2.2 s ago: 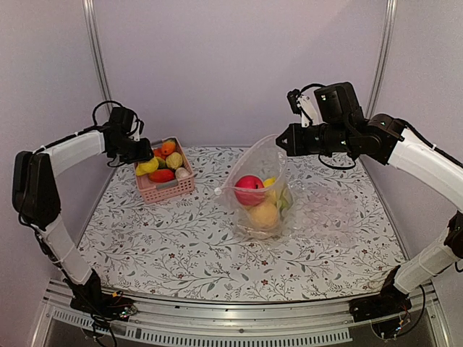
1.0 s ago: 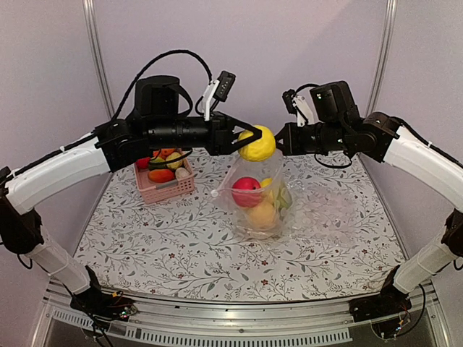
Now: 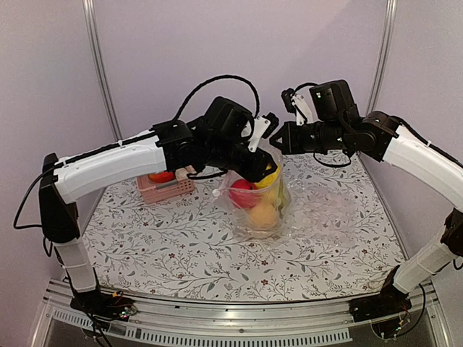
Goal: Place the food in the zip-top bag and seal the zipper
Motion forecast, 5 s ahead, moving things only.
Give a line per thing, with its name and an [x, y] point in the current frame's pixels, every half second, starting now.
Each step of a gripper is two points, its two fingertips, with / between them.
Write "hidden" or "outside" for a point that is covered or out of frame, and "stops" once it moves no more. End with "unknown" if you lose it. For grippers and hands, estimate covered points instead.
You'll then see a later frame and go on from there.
yellow lemon: [265, 174] [265, 178] [267, 192] [268, 193] [268, 193] [271, 193] [275, 197] [277, 198] stops
white and green cauliflower: [264, 220] [263, 219] [263, 221] [263, 221] [263, 221] [255, 227] [246, 237] stops
robot's left gripper: [263, 161]/[274, 168] [261, 157]/[278, 167] [257, 155]/[276, 170] [211, 176]/[232, 191] [214, 197]/[224, 204] [229, 172]/[229, 173] [235, 188]/[235, 188] [229, 184]/[229, 185] [228, 185]/[228, 185] [215, 187]/[227, 199] [224, 179]/[234, 187]
robot's right gripper: [272, 141]/[272, 141] [271, 141]/[271, 141] [272, 140]/[272, 140] [272, 140]/[272, 140] [272, 140]/[272, 140] [286, 135]/[286, 135] [291, 138]/[303, 139] [291, 143]/[311, 141] [295, 155]/[307, 154] [299, 154]/[299, 154] [298, 154]/[298, 154]

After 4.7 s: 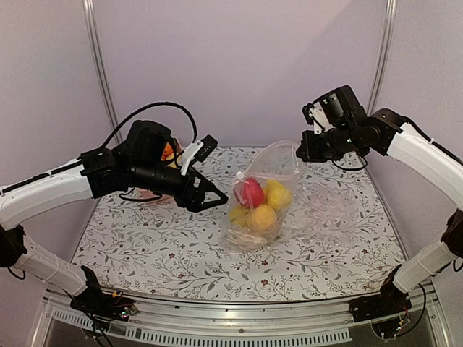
yellow lemon: [279, 197] [279, 197] [279, 197] [276, 197] [262, 204] [260, 211] [260, 211] [259, 212] [259, 212] [259, 214] [261, 219]
clear zip-top bag: [262, 197] [262, 197] [262, 197] [258, 198] [241, 210] [240, 219] stops
red apple: [249, 192] [249, 192] [249, 192] [248, 191] [234, 199] [234, 207] stops
orange peach: [262, 218] [262, 218] [262, 218] [258, 218] [246, 228] [245, 235] [245, 236] [245, 236] [243, 237] [242, 238] [240, 240]
white and green cauliflower: [246, 236] [246, 236] [246, 236] [242, 238] [228, 252] [228, 258] [228, 259] [227, 259] [226, 259] [225, 259] [222, 255]
robot's left gripper: [215, 188]/[227, 199] [230, 180]/[239, 188] [237, 182]/[239, 184] [236, 175]/[236, 175] [228, 176]/[228, 176] [224, 188]/[224, 188] [224, 189]/[224, 189] [222, 189]/[222, 189] [221, 188]/[221, 188] stops
robot's right gripper: [299, 154]/[299, 154] [298, 154]/[298, 154] [298, 153]/[298, 153] [294, 143]/[307, 142] [271, 140]/[277, 127] [239, 169]/[239, 154] [229, 183]/[227, 169] [228, 186]/[226, 176] [225, 186]/[224, 178] [224, 187]/[223, 181] [224, 186]/[223, 182]

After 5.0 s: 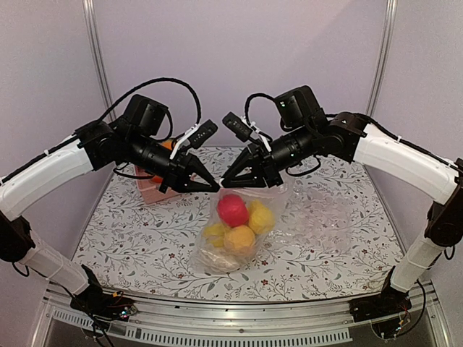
yellow lemon: [261, 220] [261, 220] [260, 220] [260, 222] [258, 224] [256, 225] [250, 228] [245, 229] [241, 228] [237, 226] [230, 219]
clear zip-top bag: [239, 221] [239, 221] [239, 220] [240, 219] [239, 217] [239, 215] [236, 214] [234, 212] [232, 210] [229, 207] [222, 202]
red apple: [232, 210] [232, 209] [232, 207] [231, 206] [231, 204] [230, 204] [229, 203] [227, 203] [224, 200] [221, 196] [215, 191]
orange peach: [239, 240] [238, 240] [237, 238] [233, 237] [231, 236] [228, 235] [223, 233] [218, 231] [214, 228] [211, 224] [204, 218]
white and green cauliflower: [221, 255] [221, 255] [221, 253] [221, 250] [223, 246] [225, 243] [228, 241] [229, 240] [228, 238] [227, 236] [223, 231]
robot's left gripper: [218, 187]/[218, 187] [217, 185]/[217, 185] [214, 181]/[214, 181] [211, 176]/[211, 176] [209, 174]/[209, 174] [207, 172]/[207, 172] [202, 168]/[202, 168] [199, 164]/[199, 164] [196, 161]/[196, 161] [192, 156]/[192, 156] [185, 150]/[185, 150]
robot's right gripper: [224, 186]/[223, 183] [222, 183]/[222, 182] [220, 180]/[220, 179] [219, 177]/[219, 176] [219, 176]/[219, 175] [219, 176]/[219, 175] [220, 176]/[221, 175] [222, 177]/[223, 176] [224, 177]/[224, 176] [225, 176]/[226, 175] [228, 177]/[228, 176]

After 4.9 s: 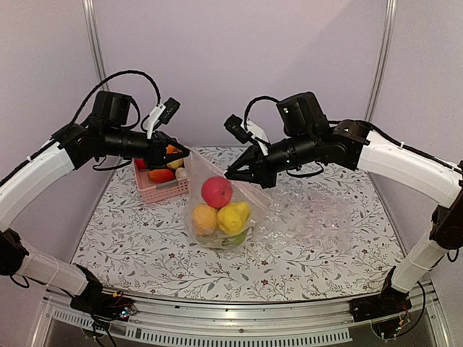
yellow lemon: [231, 220] [225, 215] [220, 211] [213, 206] [208, 202] [205, 200] [207, 198] [216, 197] [226, 197] stops
clear zip-top bag: [224, 203] [218, 199] [213, 196] [208, 193] [202, 190] [199, 189] [199, 187] [202, 185] [207, 186] stops
red apple: [216, 192] [212, 187] [207, 184] [201, 180] [196, 176] [193, 175] [195, 175] [206, 176] [218, 179] stops
orange peach: [205, 219] [199, 215] [195, 211] [191, 206] [186, 203] [183, 201] [184, 199] [191, 194] [198, 186] stops
white and green cauliflower: [224, 231] [220, 228] [217, 225] [213, 221] [208, 219] [205, 217] [197, 213] [181, 205] stops
robot's left gripper: [187, 151]/[187, 151] [180, 147]/[180, 147] [175, 144]/[175, 144] [169, 142]/[169, 142] [164, 139]/[164, 139] [161, 138]/[161, 138] [160, 137]/[160, 137] [147, 122]/[164, 125] [142, 122]/[161, 122] [116, 148]/[136, 137] [78, 161]/[101, 150]
robot's right gripper: [227, 177]/[228, 176] [230, 179]/[230, 178] [232, 179]/[232, 178] [233, 181]/[233, 180] [234, 181]/[235, 180] [235, 183]/[235, 182] [236, 184]/[237, 183] [240, 201]/[249, 177] [249, 174]/[269, 159] [301, 154]/[323, 159] [347, 152]/[368, 161]

